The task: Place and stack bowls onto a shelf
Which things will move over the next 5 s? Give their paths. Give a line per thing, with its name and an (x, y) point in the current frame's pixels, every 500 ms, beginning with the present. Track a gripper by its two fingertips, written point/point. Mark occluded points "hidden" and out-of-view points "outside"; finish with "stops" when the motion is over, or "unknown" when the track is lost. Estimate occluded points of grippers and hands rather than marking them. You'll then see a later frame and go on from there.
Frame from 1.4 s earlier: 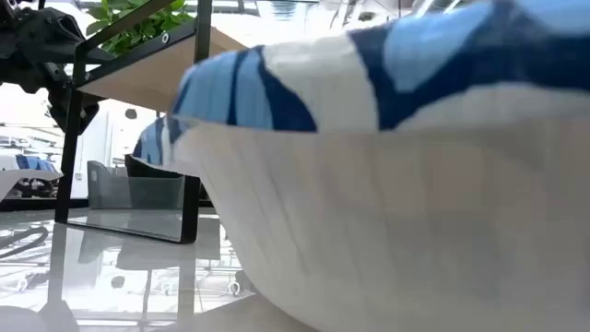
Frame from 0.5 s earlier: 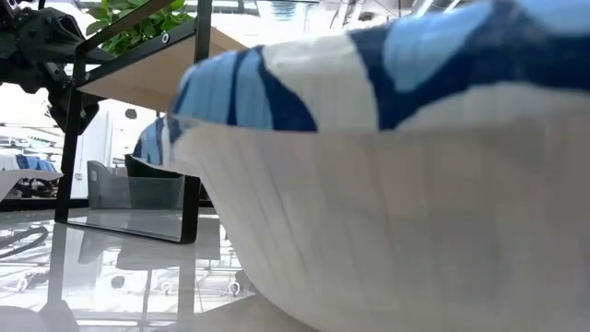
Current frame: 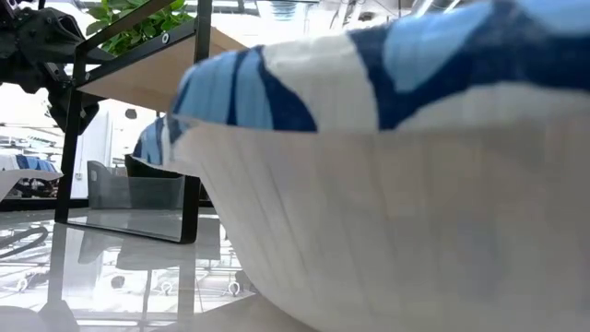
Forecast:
robot's left gripper: (128, 88)/(118, 62) (130, 90)/(122, 65) (141, 63)/(138, 35) (140, 17)/outside outside outside (144, 2)/outside (146, 8)/outside (146, 11)/outside stops
robot's right gripper: (463, 90)/(450, 115) (463, 90)/(450, 115) (459, 72)/(451, 107) (447, 79)/(444, 112) outside/(447, 19) (482, 97)/(498, 99) (510, 177)/(524, 173) (512, 186)/(530, 185) (527, 203)/(544, 199) (546, 208)/(547, 207) (513, 159)/(513, 159)

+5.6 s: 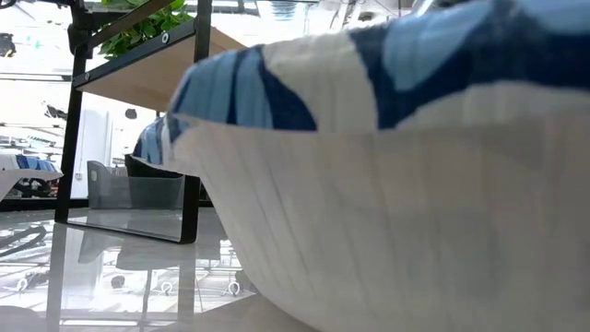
blue patterned paper bowl: hidden (355, 2) (290, 4) (260, 11) (238, 19) (219, 28) (227, 40) (230, 45) stops
robot's right gripper: (449, 69)/(450, 69) (344, 13)/(345, 14) (289, 23)/(289, 24) (284, 53)/(285, 54) (277, 40)/(279, 45) (263, 28)/(271, 49) (314, 60)/(323, 75) (410, 92)/(416, 96) (436, 155)/(440, 161) (481, 173)/(475, 171) (518, 180)/(518, 168)

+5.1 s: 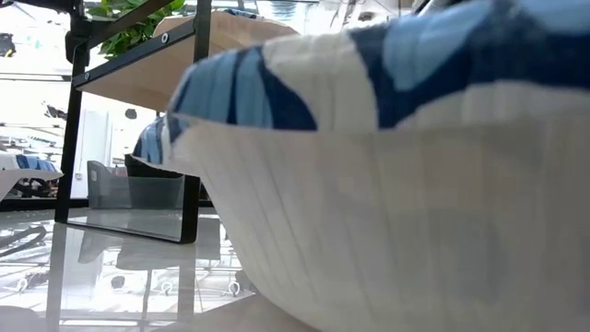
robot's right gripper: (516, 179)/(516, 168) (423, 89)/(431, 99) (401, 150)/(406, 157) (413, 196)/(420, 201) (376, 186)/(397, 195) (378, 196)/(396, 203) (399, 188)/(399, 188) (455, 125)/(455, 126) outside outside (297, 32)/(298, 34)

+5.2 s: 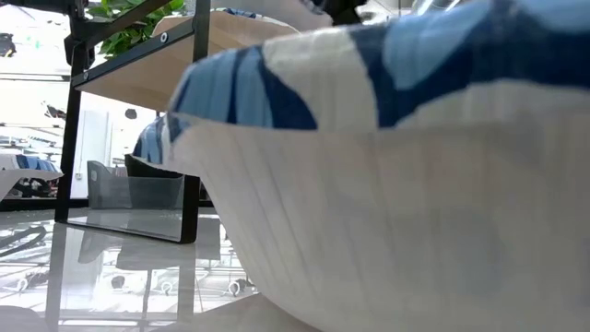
blue patterned paper bowl: (406, 175) (406, 175) (406, 175) (406, 175) (406, 175) (406, 175) (429, 187) (434, 188) (435, 134) hidden hidden
blue patterned paper bowl: (258, 9) (249, 18) (240, 27) (234, 32) stops
robot's left gripper: (149, 25)/outside (149, 26)/outside (149, 26)/outside (149, 26)/outside (149, 26)/outside (148, 36)/(149, 10) stops
robot's right gripper: (296, 45)/(297, 47) (293, 55)/(296, 60) (283, 43)/(296, 61) (390, 20)/(401, 39) (462, 80)/(473, 111) (474, 126)/(481, 159) (481, 184)/(486, 204) (469, 192)/(469, 193) (460, 109)/(460, 110) outside outside

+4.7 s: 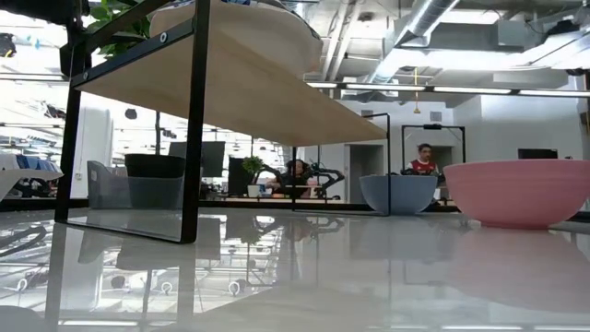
blue patterned paper bowl: hidden hidden hidden hidden (247, 7) (247, 7) (247, 9) (247, 7) (247, 7) (234, 18) (226, 22)
robot's left gripper: (147, 38)/(149, 11) (147, 38)/(149, 12) (147, 39)/(149, 13) (147, 40)/(149, 14) (147, 40)/(149, 14) (147, 41)/(149, 14) (147, 42)/(149, 16) (147, 42)/(149, 16) (147, 43)/(149, 17) (147, 43)/(149, 17) (140, 16)/outside
robot's right gripper: outside outside (309, 28)/(310, 30) (295, 26)/(299, 37) (298, 17)/(306, 37) (317, 25)/(318, 28) (309, 34)/(309, 34) (307, 12)/(307, 12) (304, 24)/(305, 25) (304, 36)/(305, 37) (296, 3)/(297, 8)

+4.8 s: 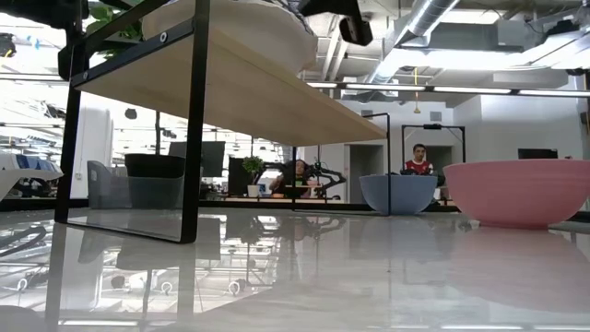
robot's left gripper: (147, 43)/(149, 17) (59, 9)/outside outside outside outside outside outside outside outside outside outside
robot's right gripper: (294, 13)/(294, 15) (310, 11)/(312, 16) (321, 19)/(322, 24) (323, 16)/(326, 30) (333, 18)/(337, 33) (334, 21)/(337, 36) (335, 22)/(337, 36) outside outside outside outside

